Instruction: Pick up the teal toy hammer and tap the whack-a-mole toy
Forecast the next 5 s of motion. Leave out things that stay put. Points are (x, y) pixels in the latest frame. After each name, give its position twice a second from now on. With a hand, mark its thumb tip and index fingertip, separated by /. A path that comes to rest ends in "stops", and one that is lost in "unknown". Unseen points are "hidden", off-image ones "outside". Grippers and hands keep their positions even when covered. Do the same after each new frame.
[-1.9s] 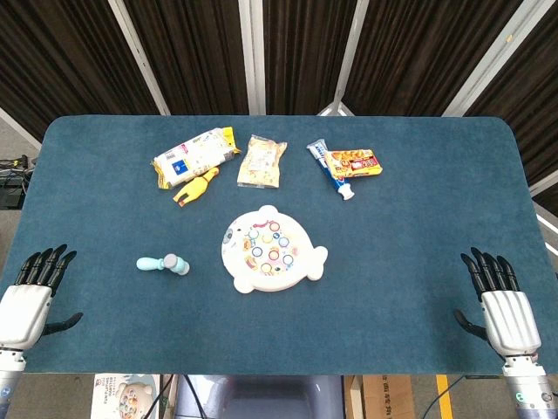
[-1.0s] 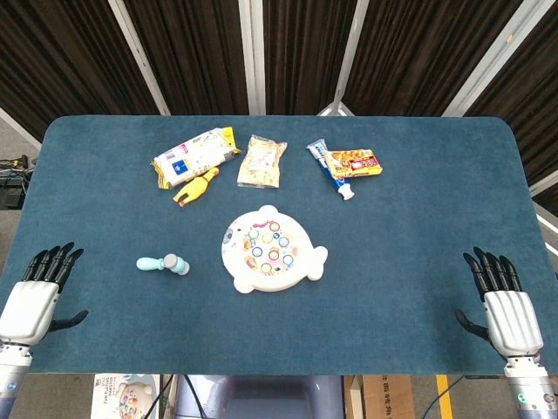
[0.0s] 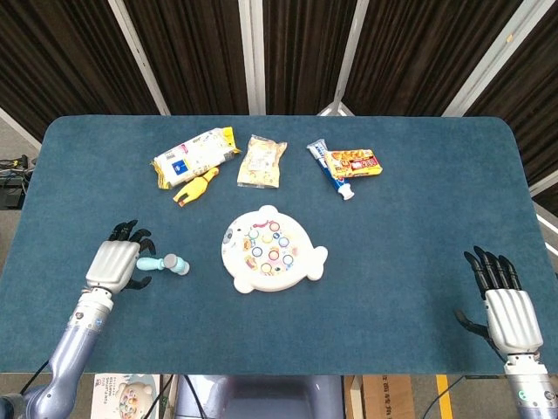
teal toy hammer: (165, 264) (165, 264) (165, 264) (165, 264) (165, 264) (167, 259) (171, 256) (181, 247) (199, 229) (225, 218) (237, 219)
left hand: (150, 278)/(154, 251) (160, 270)/(162, 253) (166, 271)/(168, 251) (167, 270)/(169, 251) (167, 270)/(170, 251) (169, 266)/(171, 248) (173, 263)/(176, 245) (182, 255)/(186, 237) (200, 238)/(204, 218) (226, 228)/(231, 207) (236, 228)/(243, 207)

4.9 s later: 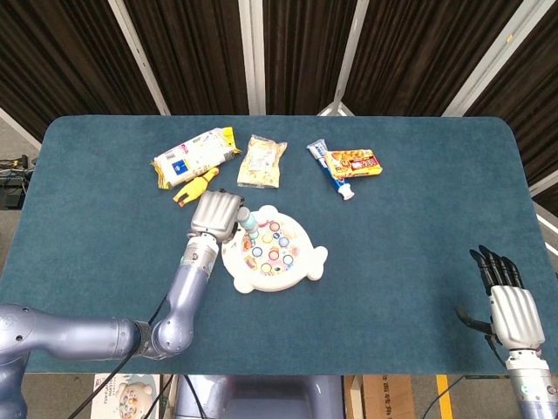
teal toy hammer: (236, 218) (238, 220) (238, 223) (241, 221) (251, 221) (256, 226) (258, 229) (259, 225) (229, 225) (190, 238) (173, 248)
left hand: (235, 228)/(242, 207) (237, 229)/(244, 208) (238, 232)/(244, 211) (242, 230)/(249, 210) (251, 231)/(259, 211) (258, 234)/(265, 215) (260, 237)/(267, 218) (261, 233)/(268, 214) (229, 235)/(236, 214) (191, 247)/(196, 227) (174, 257)/(179, 237)

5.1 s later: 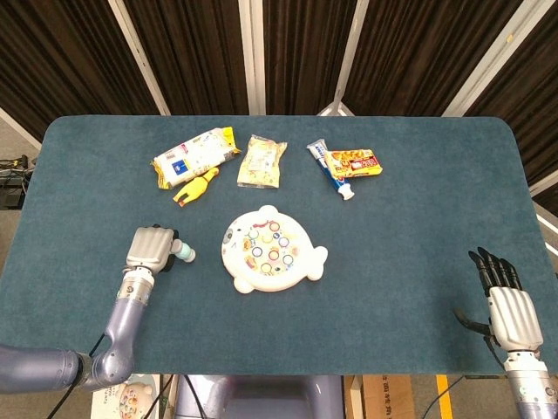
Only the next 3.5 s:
left hand: (173, 258)/(177, 238) (176, 261)/(180, 240) (173, 265)/(177, 244) (173, 262)/(177, 240) (173, 261)/(176, 240) (172, 260)/(175, 240) (170, 260)/(173, 238) (149, 276)/(153, 221)

